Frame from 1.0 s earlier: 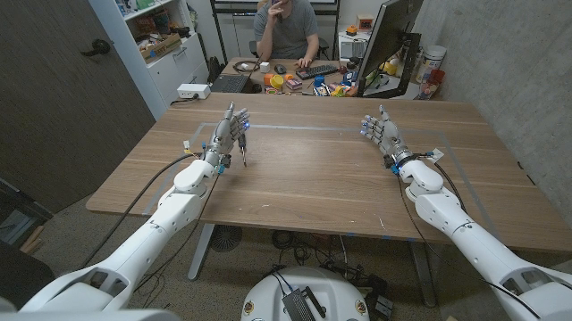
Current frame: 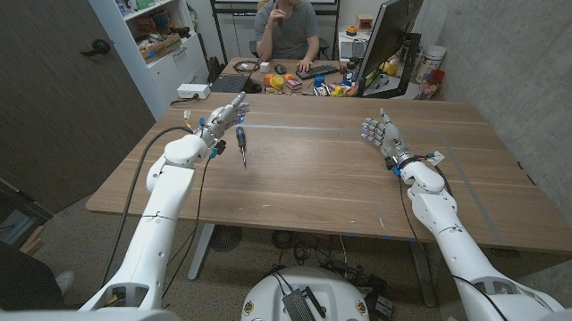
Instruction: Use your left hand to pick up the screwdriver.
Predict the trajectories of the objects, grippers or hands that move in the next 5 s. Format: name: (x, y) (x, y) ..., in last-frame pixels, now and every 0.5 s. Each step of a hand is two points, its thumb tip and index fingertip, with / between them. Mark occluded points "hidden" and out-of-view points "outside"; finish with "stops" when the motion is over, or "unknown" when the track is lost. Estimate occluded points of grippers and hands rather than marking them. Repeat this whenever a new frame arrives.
left robot hand: (244, 93)/(248, 104) (246, 99)/(238, 109) (236, 105)/(217, 109) (229, 109)/(203, 109) (224, 109)/(189, 107) (223, 109)/(183, 107) (230, 109)/(191, 110) (240, 111)/(203, 109) (244, 118)/(209, 116) (246, 124)/(211, 123) (248, 130)/(213, 129)
right robot hand: (382, 109)/(366, 119) (382, 108)/(367, 119) (385, 108)/(370, 119) (388, 110)/(372, 121) (392, 113)/(376, 123) (396, 116)/(380, 126) (397, 115)/(381, 124) (399, 113)/(382, 123) (399, 113)/(382, 123) (402, 115)/(386, 124) (405, 116)/(389, 125)

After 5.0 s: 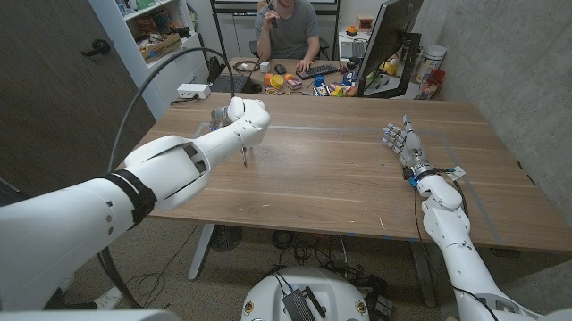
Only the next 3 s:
screwdriver with blue and black handle: (242, 144) (243, 144) hidden hidden (236, 128) hidden hidden
left robot hand: (248, 130)/(213, 129) (247, 133)/(220, 133) (247, 134)/(229, 133) (244, 128)/(229, 125) (241, 114)/(223, 111) (237, 80)/(221, 78) (236, 41)/(220, 38)

